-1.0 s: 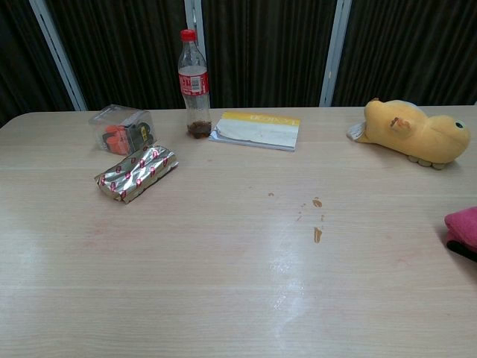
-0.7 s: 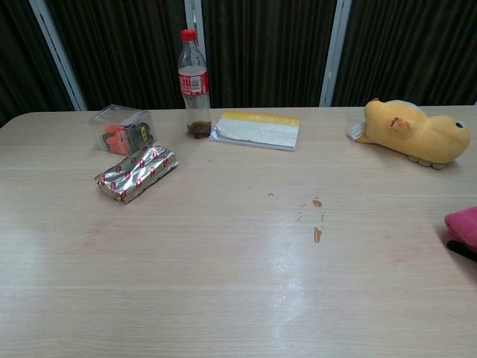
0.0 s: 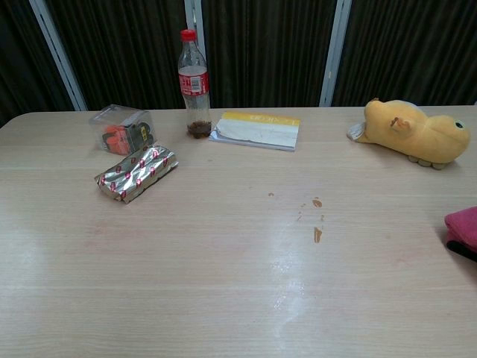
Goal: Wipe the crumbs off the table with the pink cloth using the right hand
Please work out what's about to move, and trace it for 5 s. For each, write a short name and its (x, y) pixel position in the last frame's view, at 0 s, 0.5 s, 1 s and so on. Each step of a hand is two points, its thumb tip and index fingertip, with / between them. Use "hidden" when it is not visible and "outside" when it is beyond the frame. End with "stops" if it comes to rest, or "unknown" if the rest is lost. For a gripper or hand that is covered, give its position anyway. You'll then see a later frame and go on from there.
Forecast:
pink cloth with black trim: (464, 233) (464, 233) (464, 234) (453, 239) (428, 226) (402, 219) (373, 211) (345, 212) (323, 224) (323, 245) (317, 237)
right robot hand: outside outside outside (464, 231)/(448, 204) (418, 214)/(401, 187) (381, 209)/(368, 183) (354, 203)/(342, 179) (328, 204)/(318, 181) (306, 216)/(295, 190) (305, 233)/(294, 207) (296, 223)/(287, 200)

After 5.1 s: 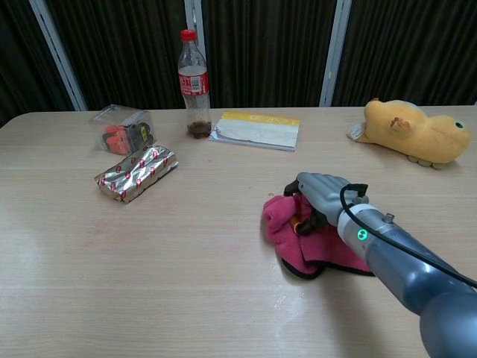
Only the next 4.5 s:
pink cloth with black trim: (316, 236) (307, 209) (297, 195) (277, 216) (318, 189) (403, 160) (449, 177) (436, 229) (431, 237) (431, 237)
right robot hand: (294, 222)/(286, 199) (287, 195)/(280, 174) (277, 182)/(272, 162) (259, 203)/(252, 182) (306, 174)/(297, 149) (384, 145)/(374, 115) outside outside outside outside

